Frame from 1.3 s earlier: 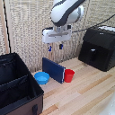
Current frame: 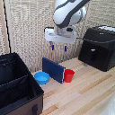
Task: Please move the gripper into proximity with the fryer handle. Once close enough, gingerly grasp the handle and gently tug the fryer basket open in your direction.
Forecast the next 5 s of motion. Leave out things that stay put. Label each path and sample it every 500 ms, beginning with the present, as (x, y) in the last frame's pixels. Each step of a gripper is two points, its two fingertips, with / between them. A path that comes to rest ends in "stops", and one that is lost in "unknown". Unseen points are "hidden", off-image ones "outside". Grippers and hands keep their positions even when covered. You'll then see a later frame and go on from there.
gripper: (65, 50)/(54, 49) (68, 51)/(58, 49) (70, 49)/(61, 46) (74, 51)/(66, 47) (80, 53)/(73, 49) (85, 55)/(78, 51) (90, 56)/(83, 52) (94, 55)/(87, 51) (96, 54)/(88, 51) (95, 55)/(91, 53) (95, 56)/(91, 54)

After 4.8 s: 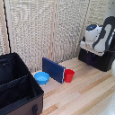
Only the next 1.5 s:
black air fryer basket: (96, 56) (94, 57) (92, 58) (90, 60)
gripper: (95, 55)/(91, 54) (94, 56)/(90, 55) (90, 58)/(86, 57) (85, 61)/(82, 60)

